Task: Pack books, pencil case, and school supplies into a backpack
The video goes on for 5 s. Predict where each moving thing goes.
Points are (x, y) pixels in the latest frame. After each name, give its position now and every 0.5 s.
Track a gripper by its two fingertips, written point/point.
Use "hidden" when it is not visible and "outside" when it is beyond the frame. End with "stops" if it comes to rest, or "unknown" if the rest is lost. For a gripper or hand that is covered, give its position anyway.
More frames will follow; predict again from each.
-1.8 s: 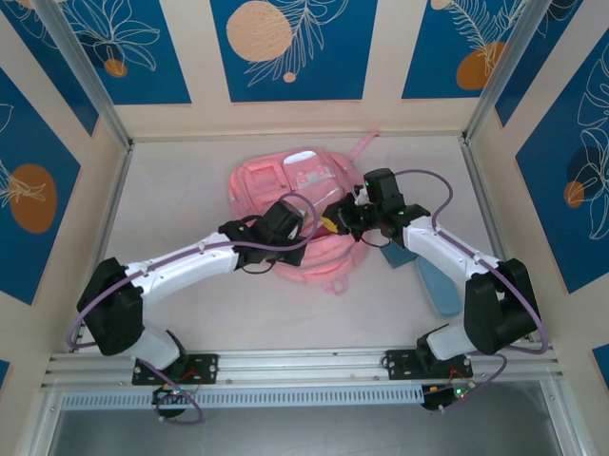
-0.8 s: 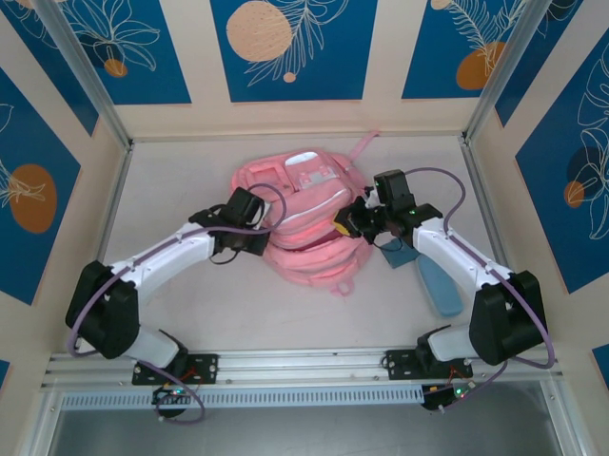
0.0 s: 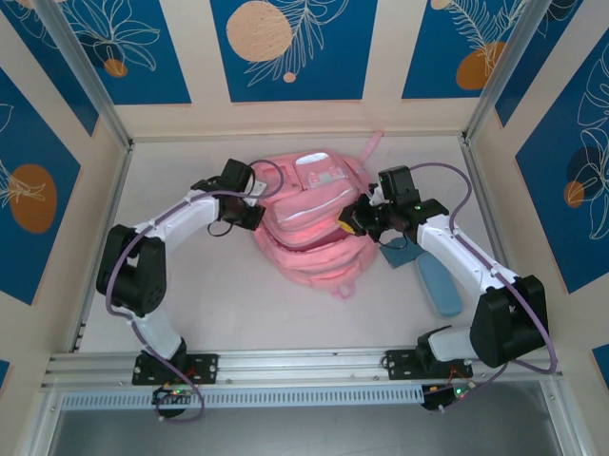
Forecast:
pink backpack: (310, 217) (298, 216) (288, 215) stops
light blue pencil case: (439, 284) (439, 284) (439, 284) (439, 284) (410, 295) (400, 298) (388, 309) (378, 310) (371, 285) (369, 278) (369, 278)
robot's left gripper: (255, 219)/(255, 219) (234, 219)/(237, 219) (199, 223)/(226, 222) (193, 224)/(227, 221) (194, 227)/(228, 224) (197, 230)/(231, 226) (200, 229)/(233, 225) (201, 229)/(233, 225) (202, 230)/(235, 226) (207, 232)/(239, 229) (235, 226)/(267, 231)
robot's right gripper: (343, 216)/(345, 218) (324, 215)/(329, 220) (368, 210)/(389, 227) (436, 245)/(456, 273) (413, 258)/(431, 288) (398, 262)/(423, 287) (382, 280)/(408, 304) (371, 288)/(396, 303) (369, 261)/(388, 272) (364, 272)/(397, 281) (360, 287)/(386, 292)

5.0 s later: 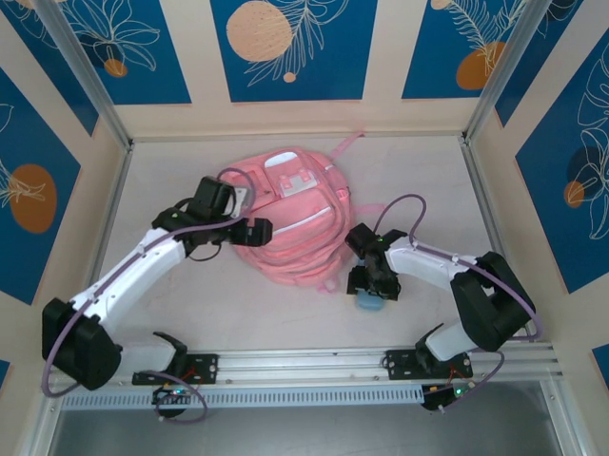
pink backpack: (287, 215) (287, 215) (287, 215) (287, 215) (291, 217) (297, 219) (298, 219) (298, 219) (297, 219) (284, 220) (271, 220)
light blue pencil case: (369, 278) (385, 264) (391, 259) (383, 251) (352, 235) (316, 220) (301, 216) (294, 214) hidden hidden hidden
robot's left gripper: (234, 227)/(266, 231) (284, 225)/(303, 239) (300, 229)/(310, 240) (305, 232)/(305, 232) (304, 199)/(304, 199) (303, 177)/(303, 177) (302, 174)/(302, 174) (302, 174)/(302, 174) (305, 178)/(305, 178) (289, 201)/(313, 205) (234, 217)/(267, 215)
robot's right gripper: (360, 287)/(387, 292) (375, 265)/(396, 273) (380, 264)/(400, 273) (376, 260)/(396, 269) (338, 241)/(355, 249) (302, 222)/(320, 235) (302, 214)/(317, 227) (296, 216)/(301, 221) (315, 225)/(326, 235) (366, 232)/(386, 246) (304, 204)/(330, 210)

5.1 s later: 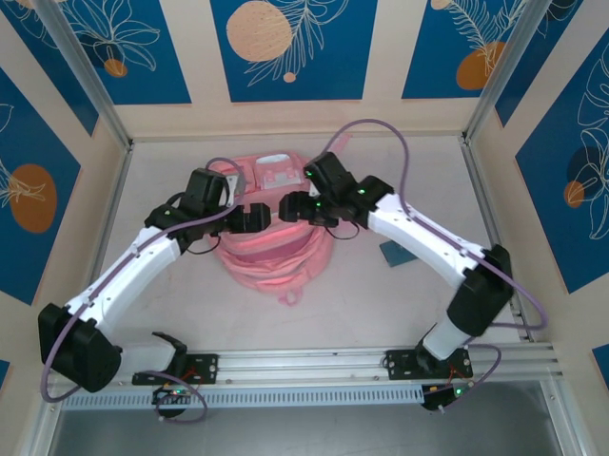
pink backpack: (270, 220) (275, 219) (280, 217) (283, 217) (283, 217) (283, 216) (286, 212) (290, 209) (292, 209) stops
robot's left gripper: (232, 216)/(264, 215) (208, 227)/(236, 219) (199, 217)/(229, 217) (218, 223)/(229, 226) (220, 229)/(228, 231) (223, 232)/(226, 233) (231, 229)/(236, 231) (243, 230)/(244, 231) (251, 235)/(251, 235) (264, 245)/(264, 245) (275, 253)/(275, 253)
robot's right gripper: (289, 205)/(314, 210) (284, 212)/(308, 218) (316, 212)/(338, 218) (325, 210)/(346, 216) (325, 209)/(346, 216) (326, 209)/(346, 216) (332, 202)/(351, 209) (336, 196)/(355, 203) (337, 219)/(363, 229) (310, 241)/(330, 251) (312, 234)/(328, 243)

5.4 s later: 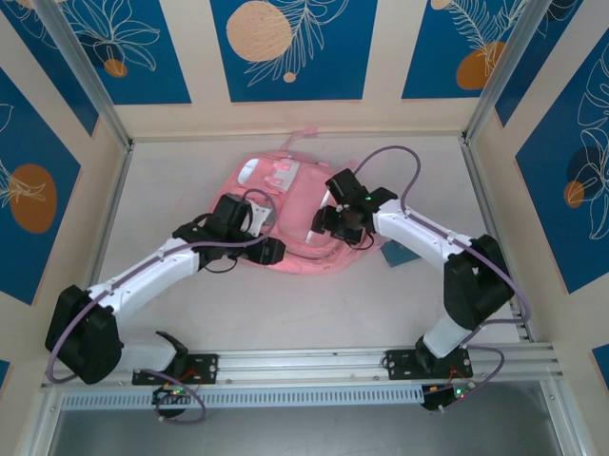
pink backpack: (294, 212) (294, 212) (294, 212) (295, 212) (296, 212) (296, 211) (300, 211) (315, 210) stops
robot's left gripper: (266, 244)/(282, 250) (223, 245)/(246, 237) (219, 248)/(240, 236) (237, 242)/(253, 228) (243, 238)/(248, 233) (242, 234)/(244, 232) (244, 236)/(249, 233) (272, 245)/(278, 242) (278, 246)/(285, 243) (271, 245)/(280, 241) (268, 243)/(278, 239)
robot's right gripper: (322, 223)/(342, 231) (276, 249)/(296, 249) (269, 249)/(284, 249) (277, 247)/(284, 247) (280, 250)/(282, 249) (312, 258)/(313, 258) (299, 256)/(310, 254) (298, 255)/(315, 256) (300, 247)/(315, 250) (308, 241)/(314, 242) (305, 242)/(315, 242)

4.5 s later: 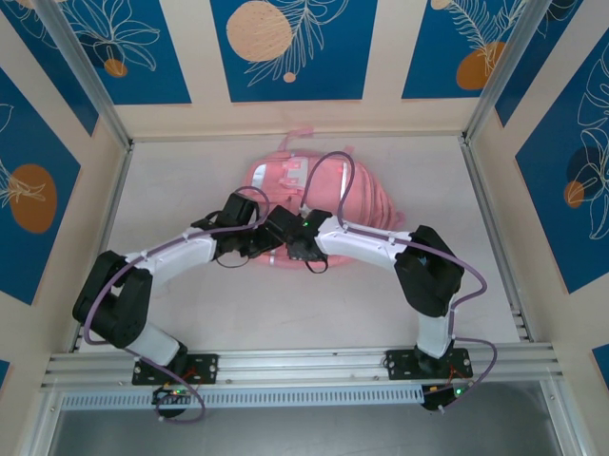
robot's left gripper: (271, 245)/(280, 241) (268, 243)/(278, 239) (267, 243)/(278, 239) (266, 243)/(277, 239) (265, 242)/(276, 238) (257, 238)/(268, 234) (255, 233)/(270, 226) (239, 240)/(260, 229) (231, 244)/(254, 231) stops
robot's right gripper: (308, 241)/(314, 242) (305, 242)/(315, 242) (305, 247)/(312, 246) (308, 244)/(313, 243) (314, 243)/(316, 243) (350, 249)/(351, 249) (313, 246)/(329, 248) (303, 245)/(318, 245) stops

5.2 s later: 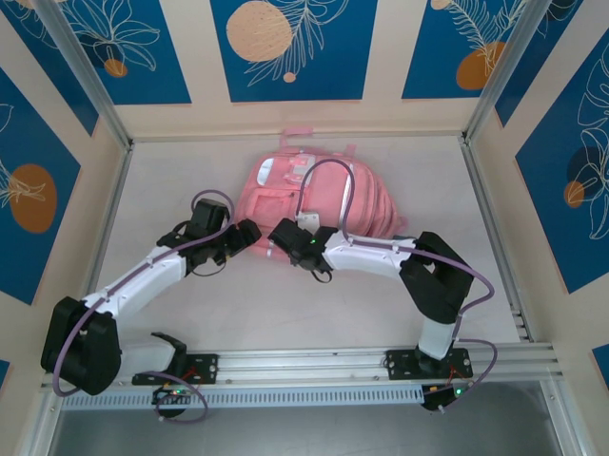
pink backpack: (316, 206) (317, 206) (319, 205) (321, 205) (322, 205) (322, 205) (321, 205) (311, 208) (305, 208) (300, 209) (296, 209)
robot's left gripper: (233, 246)/(255, 232) (244, 243)/(263, 230) (263, 235)/(275, 224) (268, 230)/(268, 230) (267, 229)/(267, 229) (265, 226)/(265, 226) (262, 227)/(262, 227) (246, 228)/(259, 220) (257, 237)/(268, 227) (268, 231)/(268, 231) (252, 232)/(257, 227)
robot's right gripper: (307, 241)/(315, 241) (309, 239)/(311, 239) (306, 241)/(307, 241) (312, 242)/(313, 242) (339, 246)/(340, 246) (334, 246)/(335, 246) (347, 246)/(347, 246) (316, 246)/(316, 246) (280, 240)/(281, 240) (295, 250)/(295, 250) (346, 245)/(346, 245)

